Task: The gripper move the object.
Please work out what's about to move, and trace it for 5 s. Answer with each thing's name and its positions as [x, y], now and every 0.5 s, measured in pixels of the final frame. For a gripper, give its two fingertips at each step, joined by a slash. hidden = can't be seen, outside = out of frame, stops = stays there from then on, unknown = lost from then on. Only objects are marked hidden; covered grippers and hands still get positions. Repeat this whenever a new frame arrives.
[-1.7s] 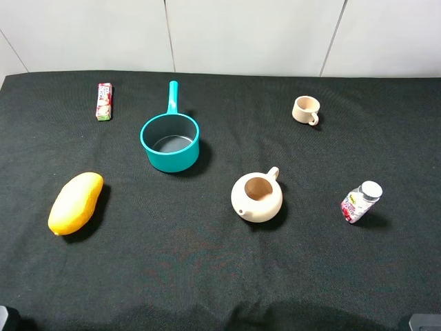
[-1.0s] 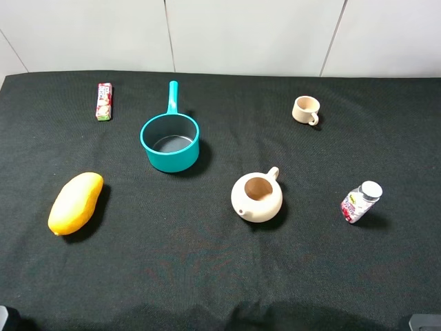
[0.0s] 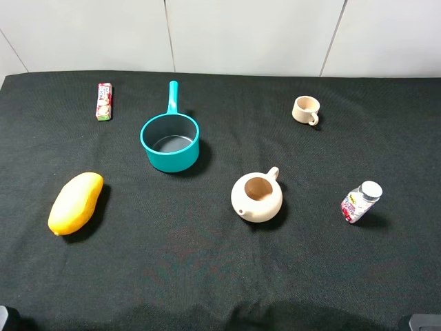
black robot gripper: outside outside outside [379, 123]/[435, 109] [321, 136]/[379, 116] [277, 161]/[334, 140] [264, 171]/[318, 150] [259, 183]/[309, 161] [256, 194]/[303, 170] [255, 203]/[297, 178] [255, 207]/[293, 182]

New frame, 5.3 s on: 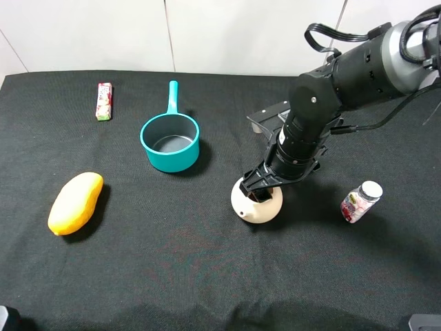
cream ceramic teapot: [257, 197] [261, 196] [260, 194] [260, 192] [259, 176] [256, 155] [254, 122] [259, 96] [296, 79] [335, 68] [358, 75]
black robot gripper: [256, 207]/[291, 183] [266, 201]/[279, 192] [269, 199]/[276, 194] [269, 197]/[276, 192] [268, 181]/[275, 176] [266, 159]/[273, 154] [265, 125]/[273, 121] [273, 99]/[281, 95] [311, 83]/[319, 80] [350, 73]/[357, 71] [372, 81]/[378, 80]

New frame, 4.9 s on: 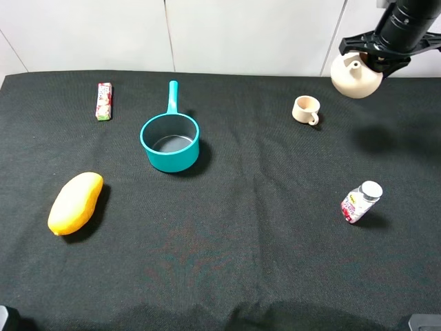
cream ceramic teapot: [357, 74] [361, 82] [364, 91] [361, 101] [357, 106] [349, 110] stops
black robot gripper: [371, 79]/[378, 79] [374, 87]/[380, 87] [375, 96]/[381, 96] [371, 105]/[377, 105] [366, 110]/[378, 109] [354, 112]/[388, 110] [351, 111]/[392, 109] [353, 101]/[401, 98] [365, 90]/[417, 89] [383, 81]/[427, 80] [405, 72]/[433, 72]

